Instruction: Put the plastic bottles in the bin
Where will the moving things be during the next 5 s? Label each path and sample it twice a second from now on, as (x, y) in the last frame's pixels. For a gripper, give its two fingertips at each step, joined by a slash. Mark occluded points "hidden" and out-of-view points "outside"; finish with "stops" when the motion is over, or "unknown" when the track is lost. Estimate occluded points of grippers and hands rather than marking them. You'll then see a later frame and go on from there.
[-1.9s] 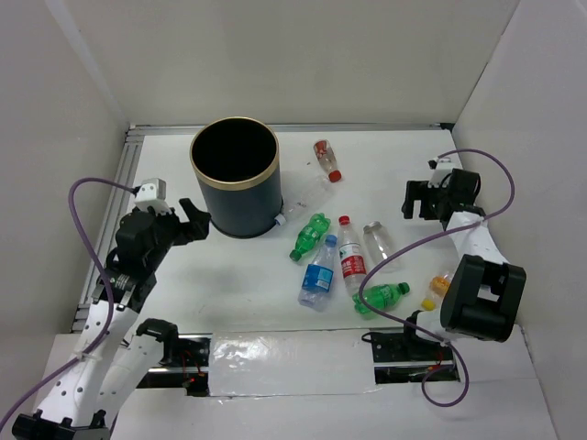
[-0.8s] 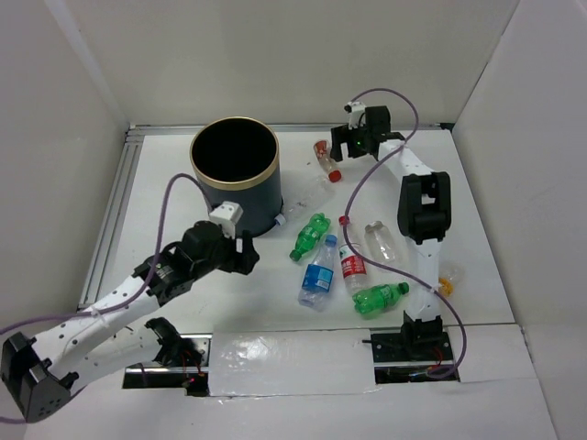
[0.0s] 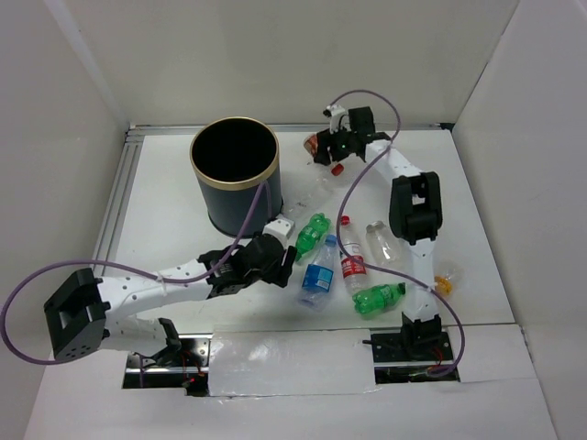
small red-capped bottle: (323, 154) (262, 133) hidden hidden hidden hidden hidden hidden hidden hidden (227, 178)
green bottle: (311, 236) (311, 236) (311, 236) (314, 235) (298, 201) (244, 133) hidden hidden hidden hidden hidden
clear wide-neck bottle: (383, 247) (382, 247) (382, 247) (382, 247) (382, 247) (382, 247) (383, 245) (379, 216) (295, 135) (241, 158) (242, 181)
blue-label bottle: (318, 274) (318, 274) (318, 274) (318, 274) (318, 274) (318, 274) (318, 274) (318, 274) (318, 274) (321, 272) (330, 253)
robot's left gripper: (271, 261)/(291, 270) (279, 263)/(299, 273) (276, 254)/(300, 267) (300, 247)/(310, 253) (302, 175)/(314, 182) (224, 150)/(238, 151) (218, 146)/(253, 151) (286, 235)/(311, 254) (292, 268)/(315, 286) (297, 282)/(319, 300) (323, 280)/(333, 289)
robot's right gripper: (314, 160)/(327, 153) (254, 120)/(260, 98) (237, 138)/(250, 114) (351, 155)/(362, 148) (371, 219)/(393, 209) (379, 236)/(402, 227) (378, 246)/(400, 238) (376, 243)/(384, 239) (310, 133)/(317, 116) (236, 150)/(245, 124) (342, 170)/(361, 154)

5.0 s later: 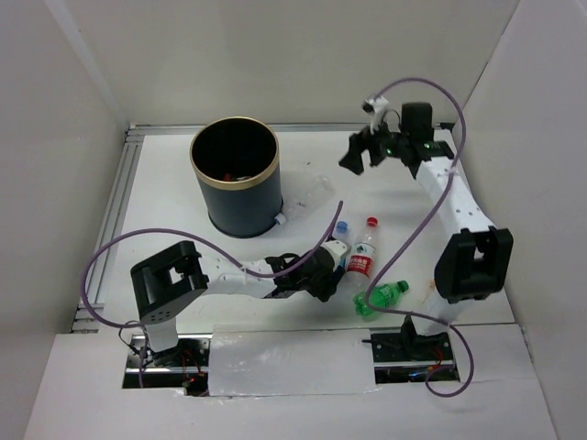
blue-label bottle: (334, 260) (290, 177) (213, 129) (244, 157) (245, 171) (240, 177) (237, 178) (232, 179) (228, 178) hidden hidden
red-label water bottle: (362, 258) (368, 260) (370, 260) (369, 260) (369, 206) (339, 149) (256, 133) (247, 166) stops
clear white-capped bottle: (305, 199) (305, 199) (305, 199) (305, 199) (305, 199) (305, 199) (305, 199) hidden hidden (266, 99) (250, 127)
green bottle: (380, 297) (380, 298) (380, 298) (380, 298) (386, 301) (392, 304) stops
robot's left gripper: (321, 280)/(334, 291) (303, 243)/(315, 252) (227, 162)/(243, 164) (223, 158)/(257, 165) (264, 212)/(292, 231) (270, 265)/(293, 287) (279, 269)/(301, 291) (302, 205)/(325, 223) (291, 194)/(305, 204) (315, 171)/(326, 177) (213, 129)/(226, 130)
robot's right gripper: (338, 163)/(358, 147) (365, 215)/(386, 203) (379, 226)/(400, 222) (375, 232)/(396, 237) (368, 242)/(373, 244) (345, 111)/(350, 106) (249, 109)/(250, 97) (338, 108)/(352, 99) (399, 186)/(413, 185) (406, 211)/(430, 209) (424, 235)/(452, 236)

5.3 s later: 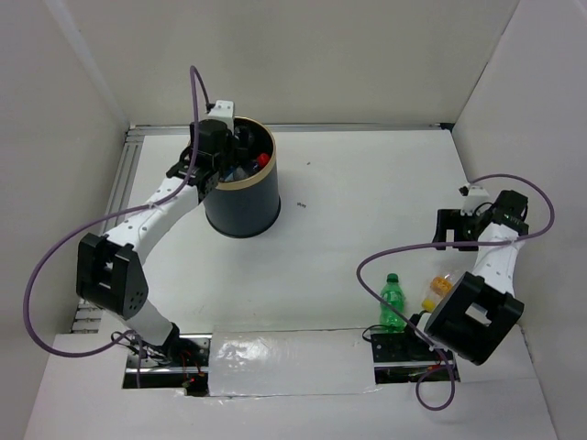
small orange-label bottle: (441, 286) (441, 286) (441, 286) (443, 241) (389, 151) (263, 109) (217, 167) (216, 170) (216, 170) hidden hidden
green bottle: (392, 304) (392, 304) (392, 304) (392, 304) (392, 304) (392, 304) (392, 304) (393, 304) (399, 305) (373, 254) (320, 170)
robot's left gripper: (211, 146)/(242, 149) (253, 146)/(286, 158) (312, 234)/(336, 253) (326, 241)/(349, 259) (310, 272)/(331, 289) (304, 288)/(323, 305) (350, 266)/(369, 282) (376, 289)/(394, 302) (390, 302)/(406, 311) (373, 290)/(384, 295) (316, 179)/(329, 183)
robot's right gripper: (433, 244)/(464, 244) (444, 261)/(477, 261) (433, 280)/(463, 284) (433, 260)/(451, 264) (369, 142)/(380, 127) (255, 105)/(259, 81) (276, 120)/(288, 104) (395, 154)/(407, 150) (401, 176)/(412, 173) (408, 181)/(428, 178) (422, 190)/(425, 189)

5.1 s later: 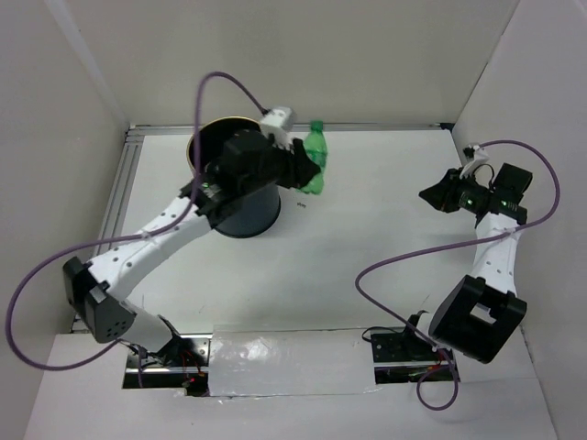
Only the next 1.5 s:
green bottle: (314, 159) (248, 139) (234, 145) (223, 143)
robot's left gripper: (304, 164)/(318, 167) (222, 149)/(247, 146) (229, 142)/(263, 148) (270, 193)/(297, 210)
robot's right gripper: (420, 193)/(424, 192) (408, 205)/(429, 200) (408, 216)/(431, 212) (410, 217)/(435, 216)

